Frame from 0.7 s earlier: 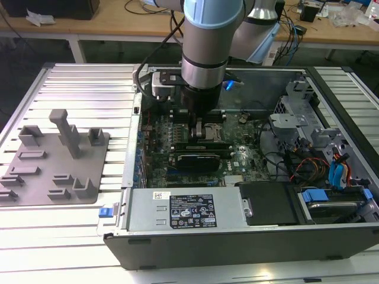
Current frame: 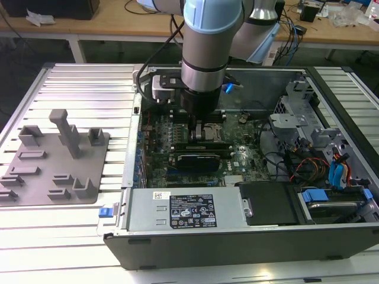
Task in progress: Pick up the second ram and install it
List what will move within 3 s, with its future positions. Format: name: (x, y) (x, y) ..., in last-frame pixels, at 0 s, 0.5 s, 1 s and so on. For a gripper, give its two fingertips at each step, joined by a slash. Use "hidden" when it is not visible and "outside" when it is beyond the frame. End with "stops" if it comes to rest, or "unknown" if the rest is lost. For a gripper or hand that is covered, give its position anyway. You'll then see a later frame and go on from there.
gripper: (190, 150)/(190, 150) (189, 151)/(189, 151) (189, 152)/(189, 152) (190, 149)/(190, 149) (190, 142)/(190, 142) (192, 142)/(192, 142) (201, 142)/(201, 142)

